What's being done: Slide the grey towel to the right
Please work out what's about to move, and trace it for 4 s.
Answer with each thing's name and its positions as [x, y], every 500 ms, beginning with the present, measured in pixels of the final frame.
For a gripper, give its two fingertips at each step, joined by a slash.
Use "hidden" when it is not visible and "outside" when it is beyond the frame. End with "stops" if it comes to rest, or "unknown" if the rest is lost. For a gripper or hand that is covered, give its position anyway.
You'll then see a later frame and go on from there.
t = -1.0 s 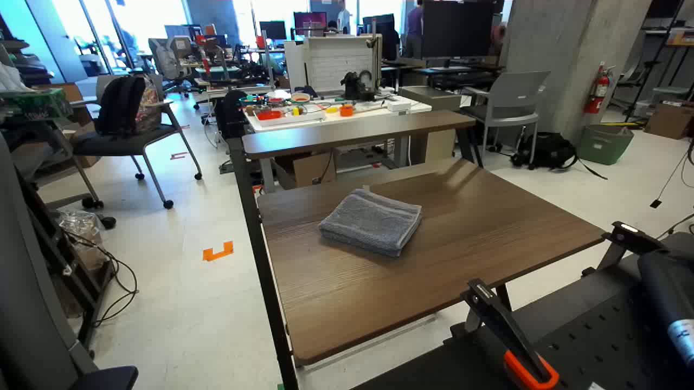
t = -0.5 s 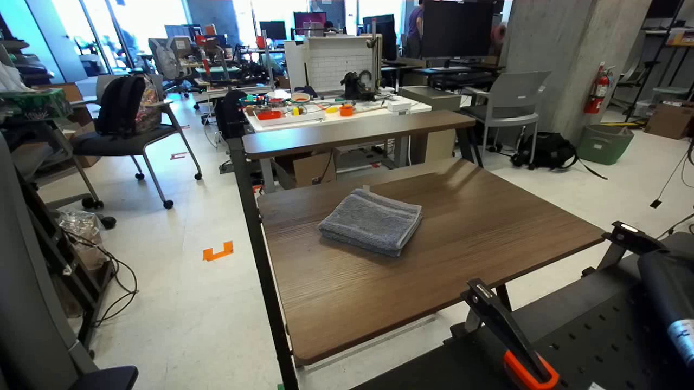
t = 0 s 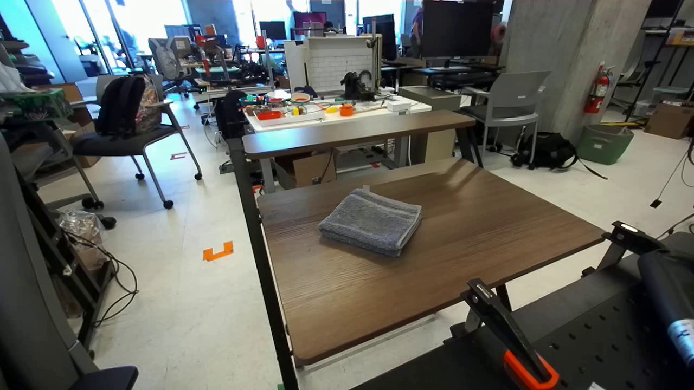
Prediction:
folded grey towel: [371, 222] [371, 222] [371, 222] [371, 222] [371, 222] [371, 222] [375, 219] [401, 204] [430, 194]
black robot gripper: outside [510, 47]/[553, 48] [409, 136]/[452, 126] [375, 178]/[416, 167] [368, 206]/[407, 194] [367, 220]/[404, 207] [373, 226]/[407, 212] [398, 212]/[432, 200] [426, 200]/[461, 193]

